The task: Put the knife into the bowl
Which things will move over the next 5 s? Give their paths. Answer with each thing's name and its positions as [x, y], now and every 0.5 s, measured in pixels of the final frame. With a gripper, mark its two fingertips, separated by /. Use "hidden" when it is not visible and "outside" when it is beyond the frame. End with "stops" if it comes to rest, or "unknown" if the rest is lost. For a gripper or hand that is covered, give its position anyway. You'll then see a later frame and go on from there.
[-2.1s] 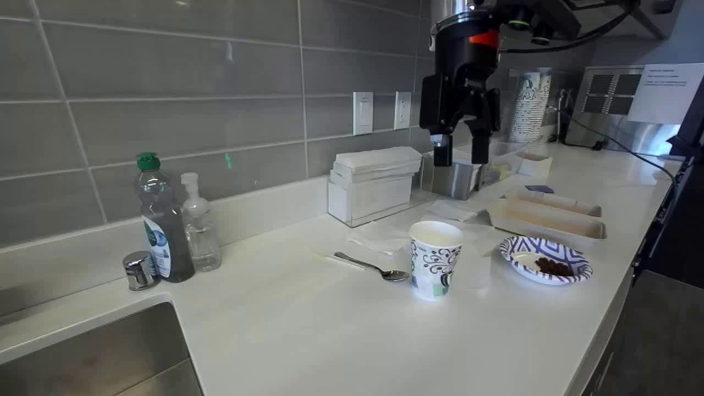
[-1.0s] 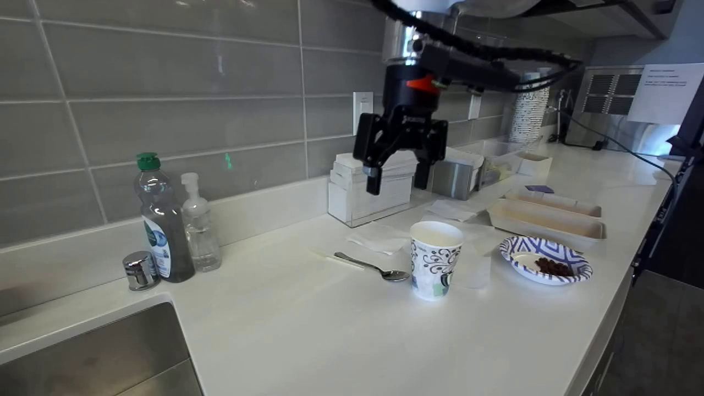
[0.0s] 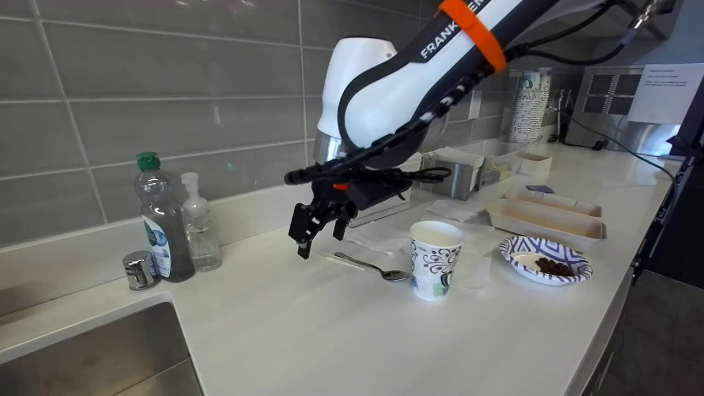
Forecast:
gripper: [337, 238]/[305, 256] [334, 241]/[303, 258] [346, 252]/[315, 268] [343, 254]/[309, 268] [339, 260]/[305, 272] [338, 258]/[305, 271] [339, 259]/[308, 272] [335, 264]/[303, 274] [326, 272]/[291, 281] [330, 267]/[297, 277] [330, 256]/[298, 267]

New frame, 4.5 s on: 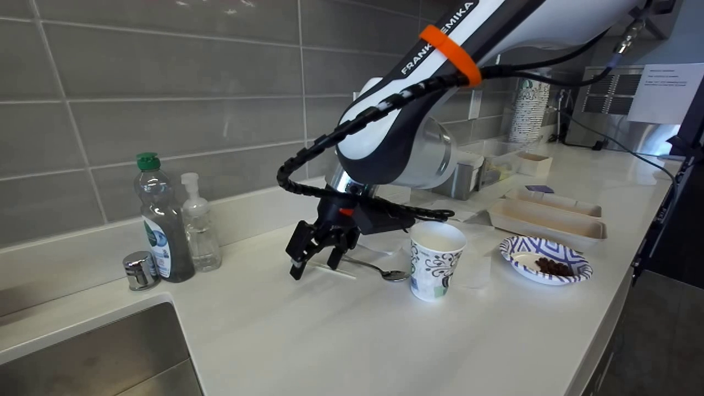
white plastic knife: [327, 268] [327, 268] [327, 268] [327, 268] [327, 268] [327, 268] [326, 269] [323, 270] [321, 262] [326, 238] [341, 204]
gripper: [330, 267]/[297, 277] [329, 257]/[298, 268] [338, 259]/[310, 275] [335, 265]/[318, 277] [337, 265]/[318, 281] [336, 266]/[321, 278] [334, 267]/[323, 276] [330, 269]/[327, 272] [328, 265]/[324, 268] [326, 243]/[322, 246] [343, 203]/[340, 205]

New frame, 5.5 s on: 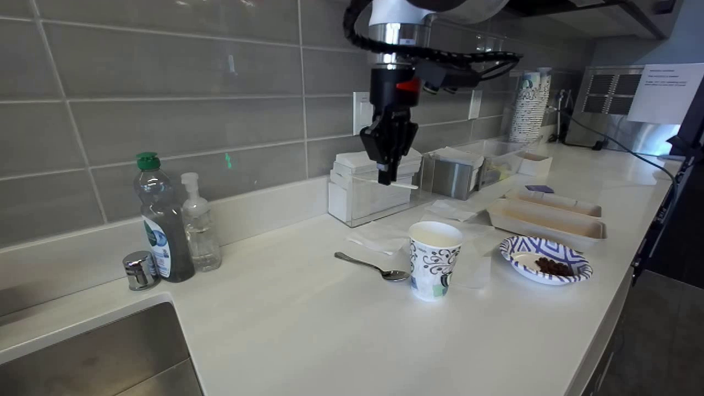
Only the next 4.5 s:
white plastic knife: [386, 181] [475, 185] [565, 225] [566, 228] [565, 240] [563, 254] [551, 261] [542, 266] stops
gripper: [390, 181]/[387, 183] [479, 182]/[474, 183] [571, 224]/[565, 226] [573, 227]/[566, 229] [574, 244]/[566, 245] [568, 256]/[561, 256] [553, 260]/[546, 260] [552, 264]/[535, 264] [569, 219]/[526, 221] [578, 155]/[541, 160]

